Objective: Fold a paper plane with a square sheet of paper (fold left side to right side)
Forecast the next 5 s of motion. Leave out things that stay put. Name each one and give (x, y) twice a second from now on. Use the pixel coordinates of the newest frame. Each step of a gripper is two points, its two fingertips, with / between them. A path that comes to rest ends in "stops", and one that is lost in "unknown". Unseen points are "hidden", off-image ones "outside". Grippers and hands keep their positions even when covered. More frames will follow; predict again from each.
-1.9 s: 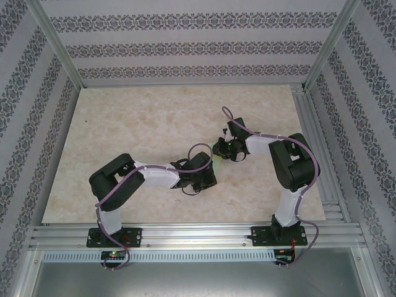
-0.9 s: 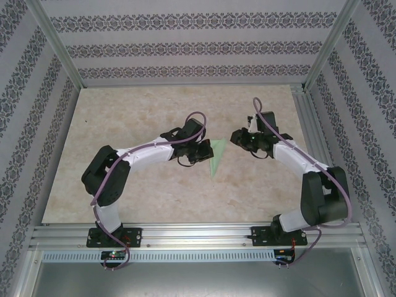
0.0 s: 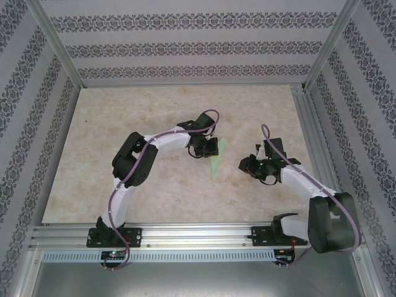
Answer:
robot's left gripper: (215, 155)/(216, 155) (215, 156)/(215, 156) (214, 156)/(215, 156) (214, 155)/(214, 155) (214, 155)/(214, 155) (214, 155)/(214, 155) (213, 155)/(213, 155) (213, 155)/(213, 155) (219, 141)/(223, 139) (201, 152)/(205, 151) (167, 163)/(182, 158)
robot's right gripper: (239, 167)/(242, 170) (219, 169)/(221, 170) (210, 169)/(211, 170) (209, 170)/(210, 171) (208, 172)/(209, 173) (213, 167)/(214, 168) (208, 167)/(210, 168) (207, 169)/(209, 170) (215, 160)/(217, 161) (221, 157)/(224, 159) (208, 155)/(219, 156)

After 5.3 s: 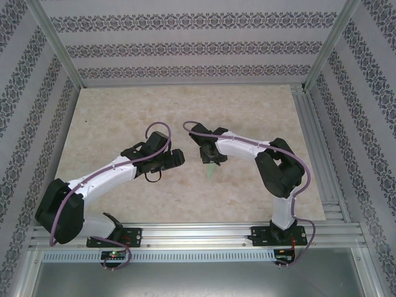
green folded paper plane: (213, 156) (217, 156) (218, 154) (224, 161) (228, 160) (228, 160) (229, 160) (230, 161) (225, 160) (220, 160) (217, 160)
robot's right gripper: (209, 159)/(218, 158) (221, 159)/(221, 159) (223, 158)/(223, 158) (226, 158)/(233, 159) (226, 165)/(234, 166) (226, 167)/(230, 169) (228, 168)/(233, 170) (229, 170)/(233, 172) (225, 171)/(227, 172) (219, 167)/(221, 168) (214, 168)/(217, 168)

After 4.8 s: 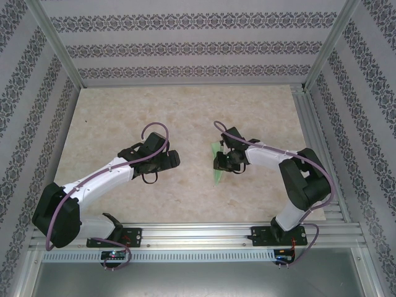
green folded paper plane: (218, 160) (216, 160) (218, 160) (229, 129) (229, 113) (229, 115) stops
robot's left gripper: (156, 166)/(175, 160) (156, 166)/(174, 161) (156, 165)/(174, 160) (149, 162)/(171, 156) (146, 164)/(168, 158) (144, 164)/(166, 158) (144, 165)/(166, 160) (144, 165)/(166, 160) (144, 165)/(166, 160) (141, 165)/(164, 160) (113, 151)/(137, 141)
robot's right gripper: (215, 168)/(218, 168) (212, 171)/(215, 171) (216, 170)/(216, 170) (228, 136)/(228, 136) (229, 118)/(229, 118) (228, 124)/(229, 124) (228, 125)/(230, 124) (227, 125)/(230, 124) (228, 123)/(232, 123) (230, 117)/(237, 116) (252, 127)/(262, 127)

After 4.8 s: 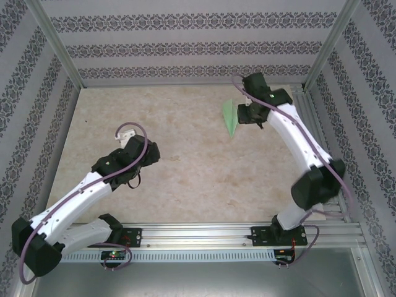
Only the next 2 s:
robot's left gripper: (129, 157)/(152, 149) (102, 150)/(127, 140) (101, 149)/(124, 142) (113, 140)/(136, 138) (113, 138)/(135, 137)
robot's right gripper: (242, 118)/(252, 117) (259, 140)/(282, 144) (266, 139)/(288, 143) (260, 132)/(282, 133) (263, 129)/(284, 131)

